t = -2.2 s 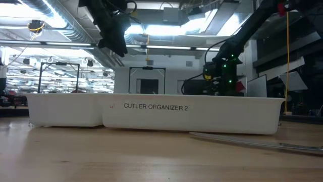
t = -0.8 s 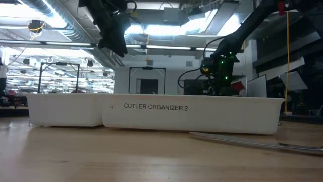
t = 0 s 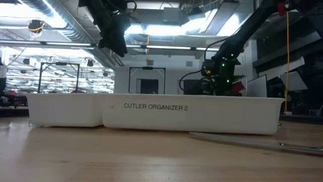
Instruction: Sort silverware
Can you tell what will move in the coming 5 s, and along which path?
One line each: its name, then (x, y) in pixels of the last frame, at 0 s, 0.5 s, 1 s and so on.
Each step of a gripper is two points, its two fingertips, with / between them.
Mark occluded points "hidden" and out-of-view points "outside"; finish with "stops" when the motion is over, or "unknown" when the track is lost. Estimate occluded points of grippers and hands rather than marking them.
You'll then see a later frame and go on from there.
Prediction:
metal spoon: hidden hidden hidden hidden hidden (180, 69) (162, 58) (154, 53) (151, 53) (150, 53) (147, 55)
robot's left gripper: (123, 56)/(125, 54) (123, 56)/(125, 54) (123, 56)/(125, 54) (123, 56)/(125, 54) (123, 56)/(126, 53) (142, 46)/(145, 42) (154, 58)/(158, 53) (151, 59)/(156, 55) (151, 59)/(155, 55) (153, 57)/(153, 57) (153, 64)/(156, 61)
robot's right gripper: (219, 113)/(218, 113) (222, 114)/(220, 112) (221, 114)/(218, 113) (224, 120)/(224, 119) (213, 102)/(213, 102) (180, 69)/(181, 69) (155, 50)/(155, 50) (153, 50)/(153, 51) (151, 47)/(151, 48) (151, 47)/(151, 47) (149, 44)/(149, 44)

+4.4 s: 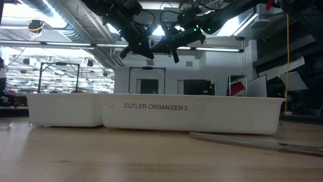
metal spoon: (150, 52) (148, 55) (146, 56) (146, 54) (147, 53) (149, 54) (151, 53) (157, 60) (169, 74) (175, 93) hidden
robot's left gripper: (153, 57)/(153, 57) (153, 59)/(155, 58) (155, 68)/(156, 67) (156, 68)/(156, 68) (154, 65)/(154, 65) (153, 64)/(154, 64) (153, 64)/(153, 64) (159, 73)/(159, 73) (162, 88)/(162, 88) (168, 98)/(168, 98) (168, 101)/(168, 100)
robot's right gripper: (151, 47)/(151, 47) (150, 46)/(150, 46) (148, 44)/(149, 44) (148, 43)/(148, 43) (147, 40)/(148, 44) (152, 34)/(152, 40) (160, 43)/(160, 46) (183, 62)/(183, 63) (218, 71)/(218, 72) (225, 61)/(225, 61) (228, 56)/(229, 57)

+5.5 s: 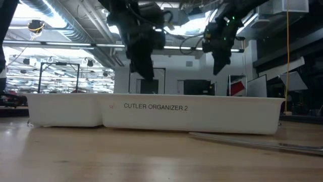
metal fork: hidden hidden hidden hidden hidden hidden (95, 88) (107, 75) (108, 74) (108, 74) (123, 62)
robot's left gripper: (151, 81)/(152, 78) (112, 73)/(116, 71) (67, 101)/(73, 102) (65, 110)/(71, 111) (63, 116)/(69, 116) (65, 118)/(66, 118) (98, 89)/(98, 89) (112, 74)/(112, 74) (113, 74)/(113, 74) (113, 73)/(113, 73) (127, 61)/(127, 61)
robot's right gripper: (214, 72)/(214, 73) (211, 88)/(212, 88) (207, 87)/(208, 88) (206, 87)/(207, 87) (206, 87)/(207, 87) (206, 87)/(207, 87) (207, 89)/(207, 89) (216, 112)/(215, 111) (220, 117)/(220, 116) (225, 119)/(224, 119) (225, 119)/(225, 119)

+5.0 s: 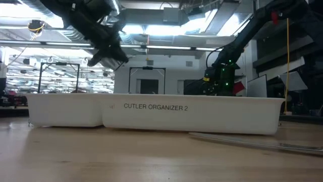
metal fork: (123, 62) (143, 55) (156, 69) (166, 83) hidden hidden hidden hidden hidden hidden hidden
metal spoon: hidden hidden hidden hidden hidden hidden (186, 82) (154, 68) (145, 64) stops
robot's left gripper: (127, 61)/(127, 61) (152, 45)/(152, 45) (165, 64)/(165, 64) (168, 85)/(168, 85) (170, 83)/(169, 83) (170, 69)/(170, 67) (159, 73)/(163, 70) (153, 72)/(159, 67) (151, 74)/(156, 69) (152, 72)/(153, 72) (153, 73)/(153, 73)
robot's right gripper: (225, 119)/(225, 119) (224, 119)/(224, 119) (223, 119)/(223, 119) (220, 118)/(220, 118) (218, 118)/(218, 118) (206, 107)/(206, 107) (178, 75)/(178, 75) (150, 58)/(150, 58) (144, 54)/(144, 54) (143, 53)/(143, 54) (142, 52)/(143, 54)

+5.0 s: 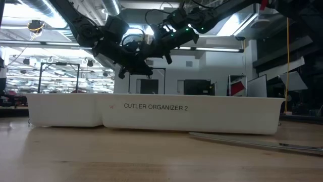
metal spoon: (144, 65) (154, 65) (166, 65) (176, 60) (177, 71) hidden hidden hidden hidden hidden hidden
robot's left gripper: (153, 73)/(153, 73) (159, 70)/(159, 70) (165, 68)/(165, 68) (163, 71)/(163, 71) (158, 88)/(158, 88) (154, 105)/(153, 105) (157, 89)/(158, 86) (155, 72)/(156, 68) (150, 75)/(152, 72) stops
robot's right gripper: (142, 52)/(143, 54) (156, 53)/(158, 57) (181, 52)/(182, 56) (201, 58)/(202, 62) (204, 62)/(206, 65) (205, 63)/(207, 66) (201, 78)/(203, 80) (195, 97)/(197, 98) (195, 110)/(198, 111) (194, 111)/(197, 111) (196, 117)/(199, 117)

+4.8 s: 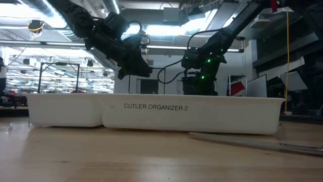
robot's left gripper: (149, 76)/(151, 73) (149, 76)/(151, 73) (149, 76)/(151, 73) (149, 76)/(151, 73) (148, 71)/(150, 68) (127, 61)/(129, 57) (118, 61)/(119, 57) (118, 61)/(119, 57) (117, 61)/(119, 58) (65, 72)/(70, 68) (66, 74)/(62, 71)
robot's right gripper: (194, 112)/(197, 112) (198, 120)/(200, 120) (200, 121)/(201, 121) (191, 111)/(192, 111) (188, 102)/(189, 102) (178, 86)/(179, 87) (176, 87)/(177, 88) (196, 101)/(196, 101) (190, 107)/(190, 108) (190, 107)/(190, 108) (183, 89)/(183, 92)

